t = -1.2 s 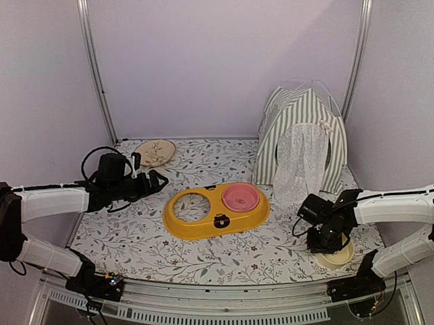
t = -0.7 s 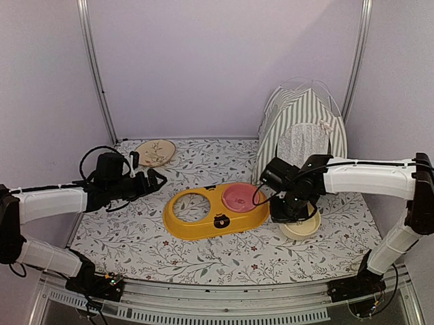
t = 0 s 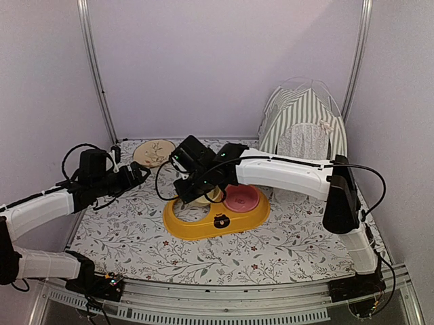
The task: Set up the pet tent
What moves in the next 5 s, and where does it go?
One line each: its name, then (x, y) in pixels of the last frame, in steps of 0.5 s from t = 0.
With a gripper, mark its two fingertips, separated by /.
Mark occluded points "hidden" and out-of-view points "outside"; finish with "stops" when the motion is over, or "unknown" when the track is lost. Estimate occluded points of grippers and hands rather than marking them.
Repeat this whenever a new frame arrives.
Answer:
cream bowl: (202, 193) (195, 202) (192, 205) (191, 206) stops
robot's left gripper: (133, 183)/(150, 172) (130, 183)/(147, 172) (130, 183)/(147, 172) (134, 185)/(150, 175) (150, 195)/(166, 189) (163, 196)/(176, 194) (169, 196)/(176, 196) (174, 196)/(174, 196) (173, 193)/(178, 194) (153, 165)/(176, 165) (115, 161)/(136, 155)
robot's right gripper: (183, 191)/(185, 191) (176, 203)/(180, 201) (177, 202)/(184, 198) (181, 206)/(192, 199) (196, 198)/(207, 193) (199, 203)/(210, 198) (201, 207)/(211, 202) (201, 201)/(211, 197) (211, 207)/(216, 205) (209, 183)/(235, 174) (315, 155)/(339, 158)

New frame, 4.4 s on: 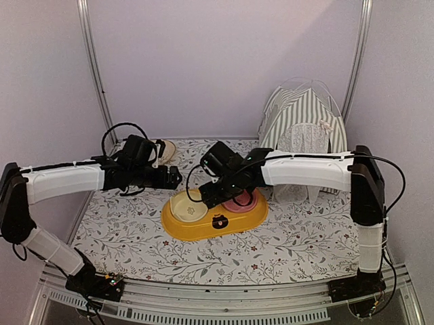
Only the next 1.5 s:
robot's left gripper: (159, 179)/(182, 180) (124, 156)/(147, 152) (101, 178)/(122, 173) (90, 175)/(112, 172)
robot's right gripper: (205, 198)/(224, 191) (283, 155)/(308, 153) (336, 180)/(358, 183) (332, 164)/(354, 165)

